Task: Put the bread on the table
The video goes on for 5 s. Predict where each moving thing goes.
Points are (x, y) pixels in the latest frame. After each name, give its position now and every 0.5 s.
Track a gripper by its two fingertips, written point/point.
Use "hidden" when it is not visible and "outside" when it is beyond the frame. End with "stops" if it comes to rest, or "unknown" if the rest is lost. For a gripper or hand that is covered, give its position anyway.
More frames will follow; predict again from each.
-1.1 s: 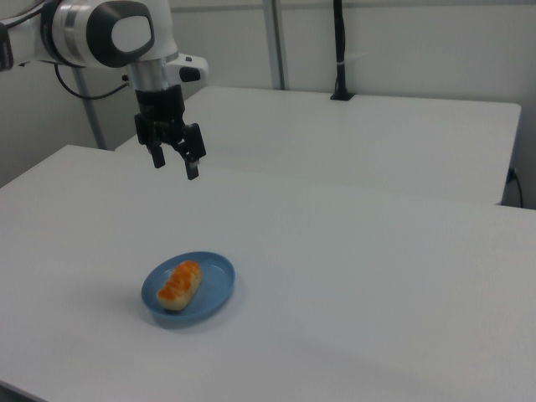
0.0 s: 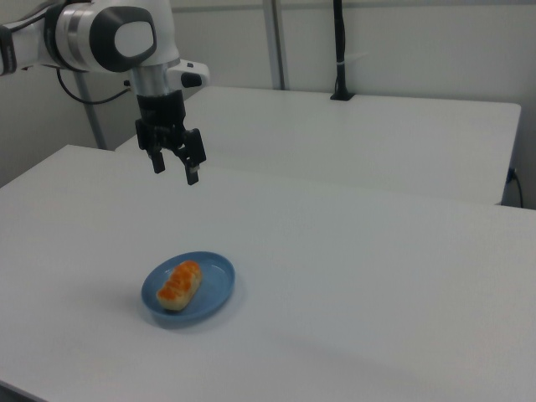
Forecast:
bread roll: (179, 286) (179, 286) (179, 286) (179, 280) (179, 256) (220, 258) (295, 287) (306, 316) stops
gripper: (194, 183)/(163, 173) (191, 222)/(161, 213) (204, 259)/(173, 253) (202, 283)/(174, 278) (190, 269)/(178, 267) (240, 242)/(224, 240) (309, 286)/(290, 284) (329, 316)/(290, 311) (300, 246)/(263, 239) (199, 168)/(161, 163) unknown

